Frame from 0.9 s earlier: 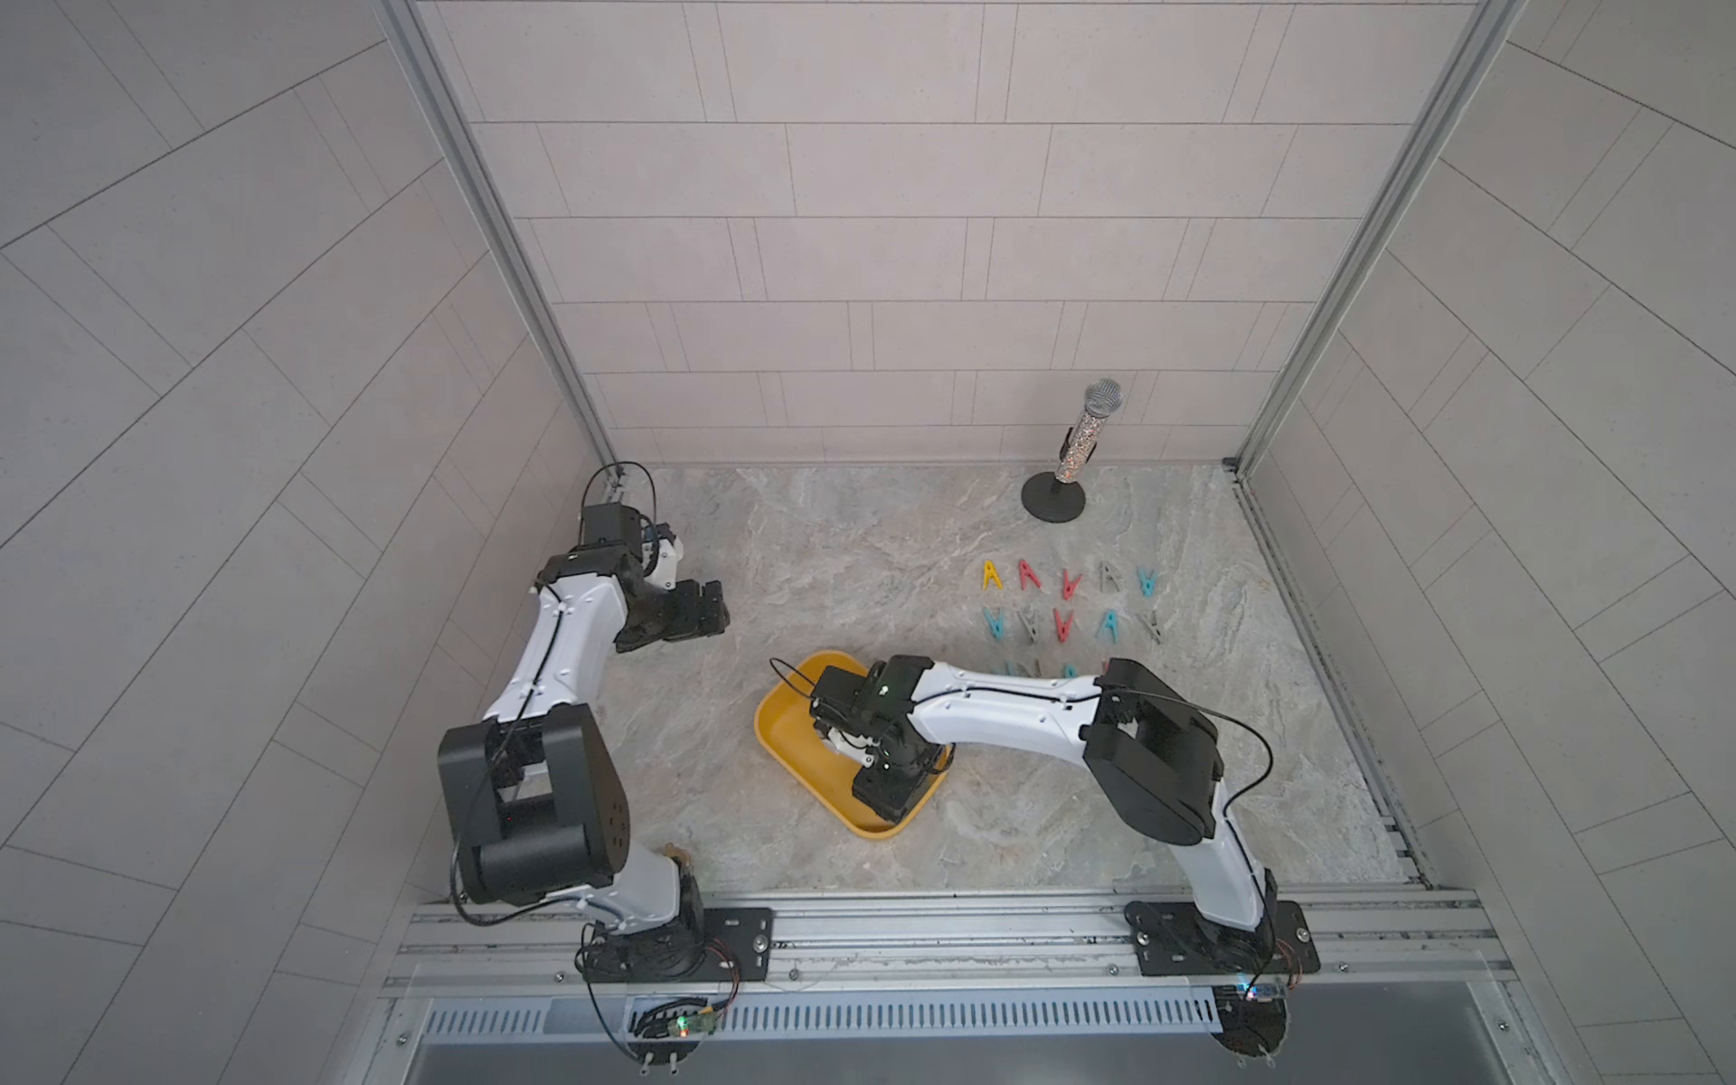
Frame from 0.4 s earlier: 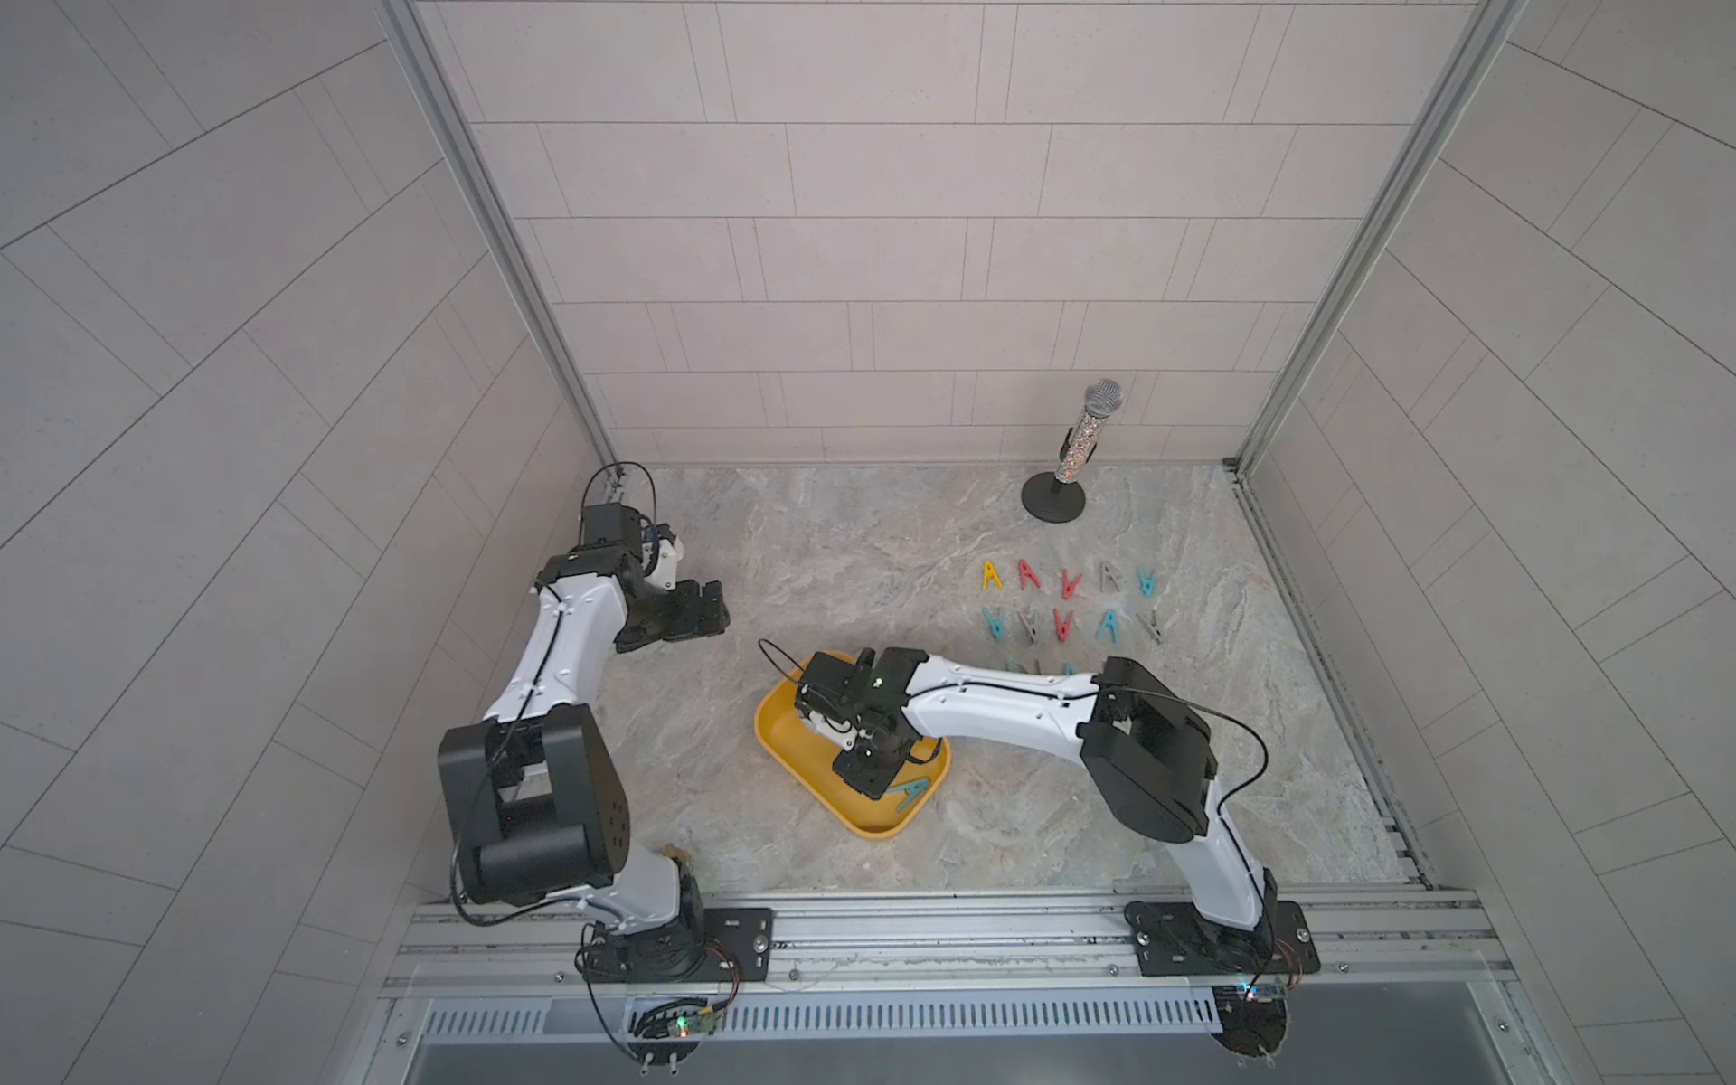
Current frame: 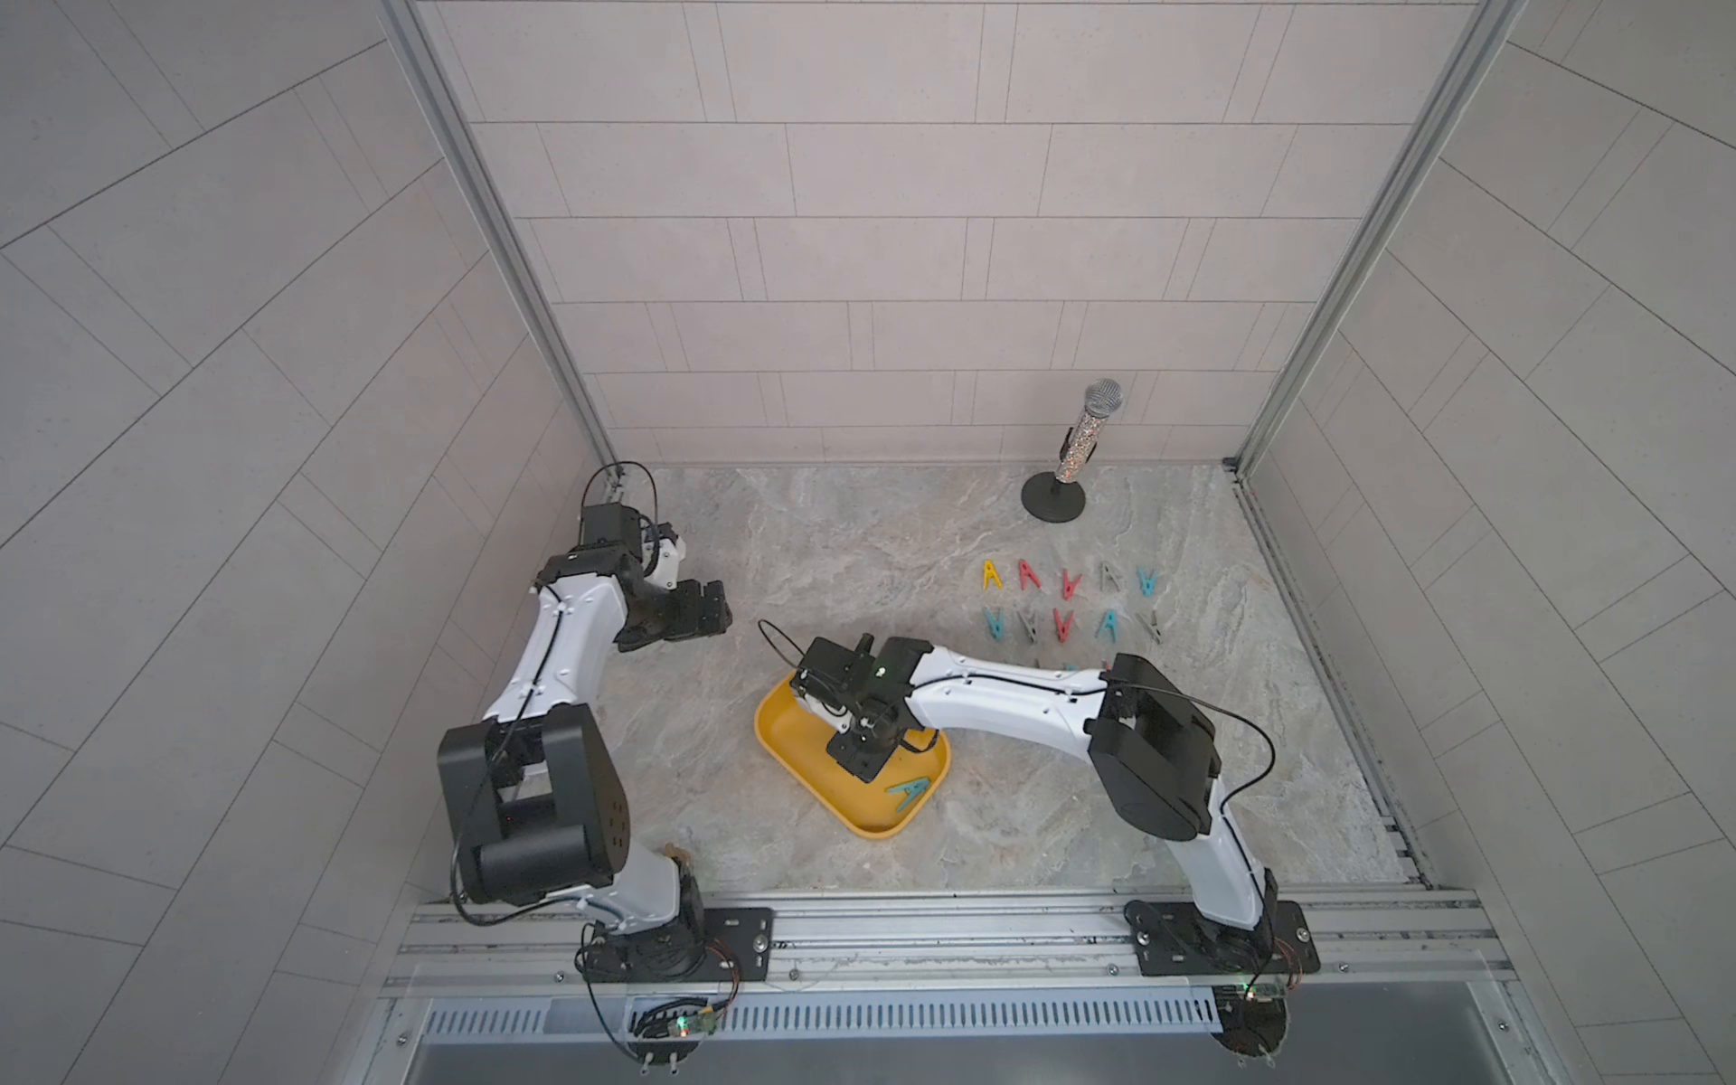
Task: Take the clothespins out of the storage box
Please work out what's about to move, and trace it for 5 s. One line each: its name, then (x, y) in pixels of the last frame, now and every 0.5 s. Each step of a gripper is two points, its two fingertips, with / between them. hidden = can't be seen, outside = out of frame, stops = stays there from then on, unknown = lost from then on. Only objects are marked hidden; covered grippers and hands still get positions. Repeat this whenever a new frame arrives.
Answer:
teal clothespin: (911, 789) (911, 789) (914, 789) (885, 752) (819, 734) (792, 727) hidden hidden hidden hidden hidden
left gripper: (730, 624)/(721, 589) (784, 678)/(798, 646) (795, 708)/(808, 686) (800, 704)/(812, 686) (798, 682)/(815, 657) (745, 637)/(758, 599) (689, 637)/(681, 599) stops
right gripper: (844, 762)/(868, 778) (898, 719)/(928, 743) (906, 727)/(936, 751) (897, 734)/(929, 757) (880, 750)/(910, 770) (833, 753)/(865, 770) (781, 735)/(808, 754) (795, 732)/(819, 751) (822, 724)/(844, 743) stops

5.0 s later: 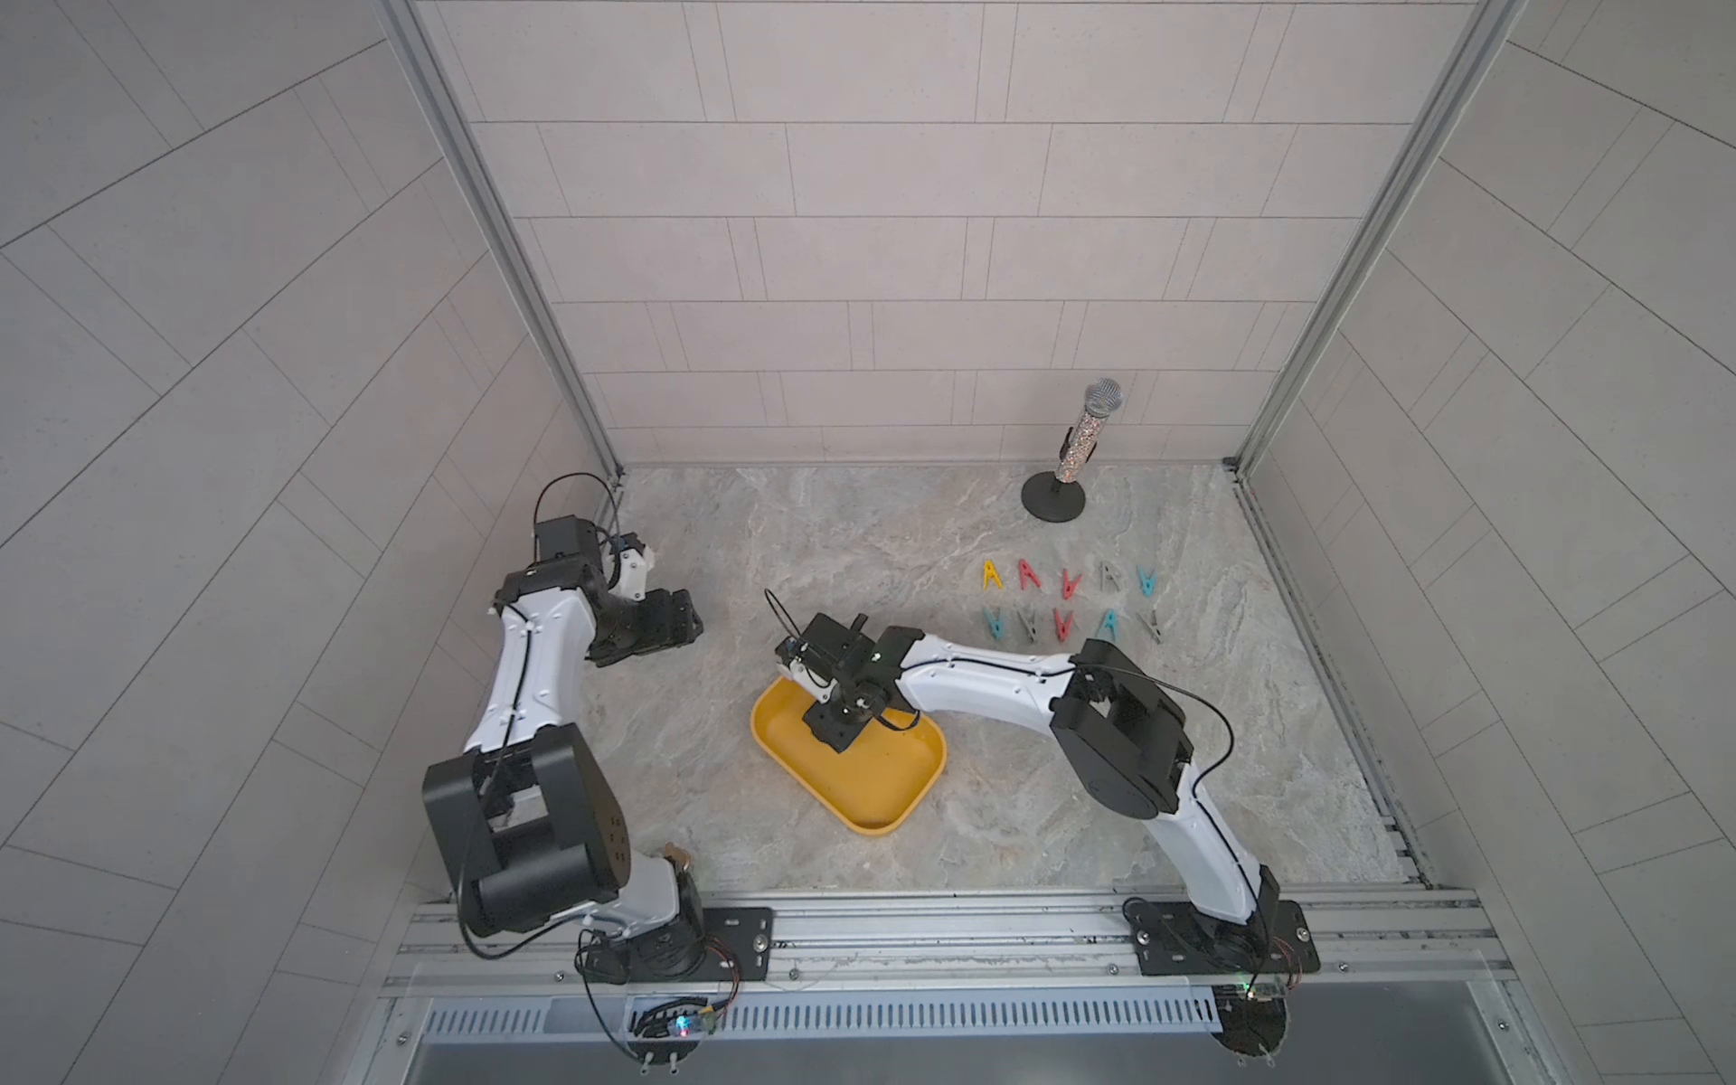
left gripper: (700, 635)/(686, 597) (700, 635)/(686, 597) (701, 636)/(687, 598) (703, 637)/(690, 599) (705, 637)/(691, 599) (705, 637)/(692, 599) (705, 637)/(692, 599) (705, 637)/(692, 599) (713, 641)/(705, 602) (729, 648)/(731, 607) (738, 659)/(738, 617)
right gripper: (816, 730)/(838, 749) (817, 728)/(838, 747) (829, 721)/(852, 740) (890, 702)/(911, 719) (1014, 686)/(1024, 698) (1104, 678)/(1112, 687) (1137, 673)/(1152, 680) (1137, 670)/(1164, 674) (1129, 644)/(1149, 659) (1121, 595)/(1117, 634) (1122, 597)/(1116, 638)

